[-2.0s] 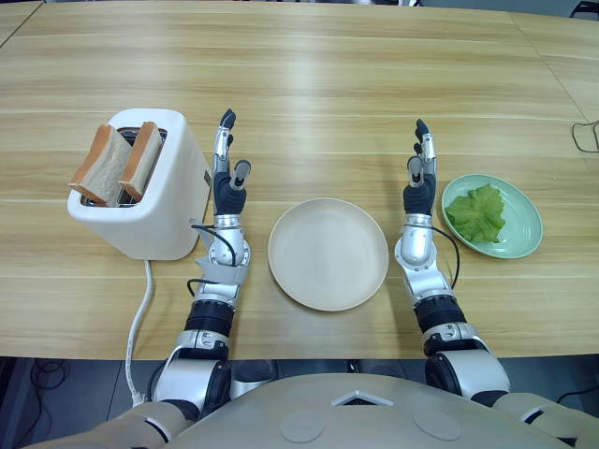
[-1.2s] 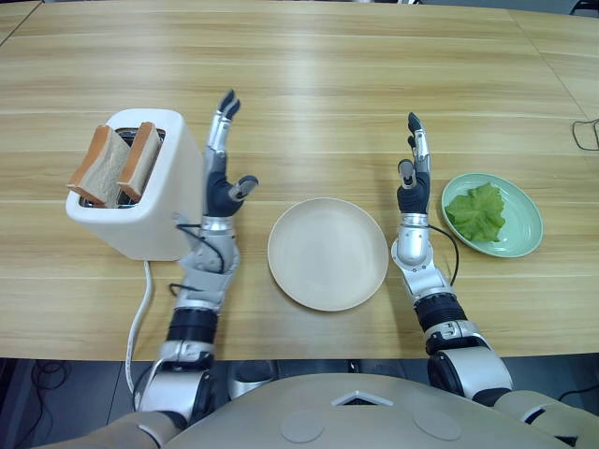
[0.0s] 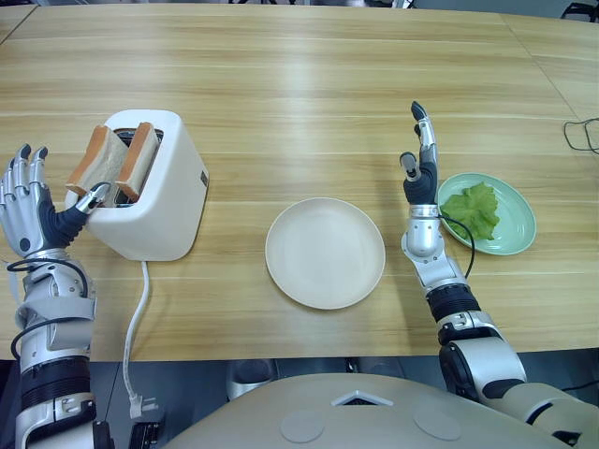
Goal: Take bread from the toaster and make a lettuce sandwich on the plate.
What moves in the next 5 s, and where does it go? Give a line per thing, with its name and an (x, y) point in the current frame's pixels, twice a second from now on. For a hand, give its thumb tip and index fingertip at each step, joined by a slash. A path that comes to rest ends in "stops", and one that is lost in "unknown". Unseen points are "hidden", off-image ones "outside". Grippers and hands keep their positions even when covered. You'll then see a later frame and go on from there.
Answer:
bread slice: (103, 172) (106, 171) (85, 130) (100, 108) (213, 182) (326, 255) stops
green lettuce leaf: (473, 212) (473, 212) (473, 212) (473, 212) (474, 212) (475, 212) (475, 212) (489, 203) (456, 167) (343, 223) (339, 231)
green plate: (490, 215) (490, 215) (490, 215) (490, 215) (490, 215) (490, 215) (490, 215) (504, 214) (504, 214) (497, 216) (497, 216)
left robot hand: (107, 185)/(44, 149) (100, 174)/(74, 165) (70, 136)/(46, 127) (74, 114)/(55, 104) (192, 178)/(180, 164) (310, 241)/(305, 224) (305, 246)/(301, 201) (295, 227)/(289, 179) (284, 217)/(277, 164) (223, 181)/(179, 79) (195, 182)/(147, 107)
right robot hand: (406, 156)/(415, 102) (402, 160)/(411, 106) (406, 158)/(416, 106) (427, 158)/(444, 111) (471, 159)/(503, 122) (516, 161)/(561, 134) (462, 210)/(501, 190) (479, 216)/(497, 198) (452, 176)/(465, 156) (347, 232)/(343, 208) (347, 245)/(339, 204)

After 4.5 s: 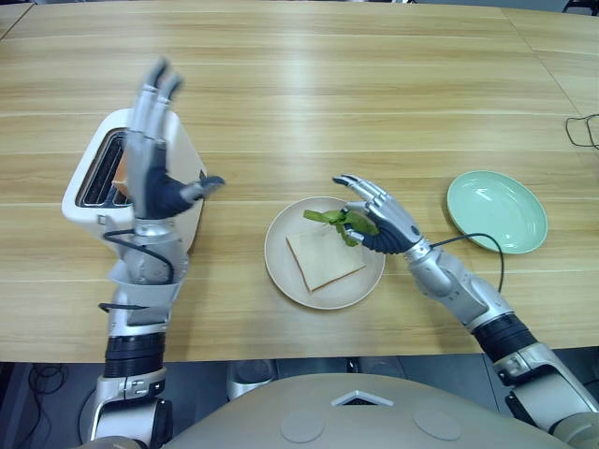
bread slice: (137, 165) (137, 165) (137, 165) (127, 141) (116, 112) (226, 121) (310, 199) (331, 238) (329, 243) (326, 239) (328, 229)
green lettuce leaf: (343, 223) (339, 231) (335, 239) (334, 240) (334, 240) (334, 240) (337, 240) (338, 241) (335, 241) (331, 237) (335, 228)
beige plate: (328, 254) (328, 254) (328, 254) (328, 254) (328, 254) (328, 254) (328, 254) (326, 253) (323, 252) (319, 250) (320, 245)
left robot hand: (223, 181)/(179, 79) (195, 182)/(147, 107) (167, 183)/(115, 135) (138, 156)/(90, 123) (107, 121)/(68, 101) (202, 121)/(179, 103) (291, 186)/(280, 169) (315, 221)/(308, 207) (311, 221)/(304, 207) (285, 199)/(275, 174) (261, 210)/(257, 189)
right robot hand: (347, 232)/(343, 208) (347, 245)/(339, 204) (346, 258)/(334, 200) (354, 244)/(349, 180) (363, 224)/(368, 155) (376, 221)/(384, 149) (397, 265)/(371, 187) (385, 303)/(342, 238) (358, 307)/(322, 259) (357, 294)/(325, 245) (375, 255)/(348, 202)

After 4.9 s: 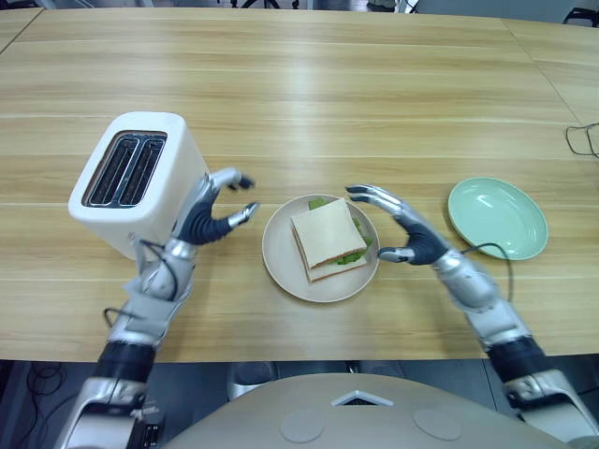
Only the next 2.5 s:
bread slice: (328, 248) (327, 232) (325, 217) (326, 187) (330, 167) (332, 164)
bread slice: (328, 232) (327, 218) (325, 203) (326, 174) (329, 153) (331, 150)
green lettuce leaf: (335, 231) (334, 217) (332, 204) (334, 177) (338, 158) (341, 155)
beige plate: (320, 248) (319, 232) (317, 217) (318, 185) (322, 164) (324, 161)
left robot hand: (257, 205)/(253, 183) (277, 231)/(276, 212) (297, 258)/(299, 241) (306, 238)/(307, 223) (317, 211)/(311, 192) (260, 175)/(256, 125)
right robot hand: (378, 254)/(350, 197) (360, 261)/(342, 222) (342, 268)/(334, 246) (326, 242)/(323, 226) (318, 226)/(323, 204) (372, 182)/(381, 135)

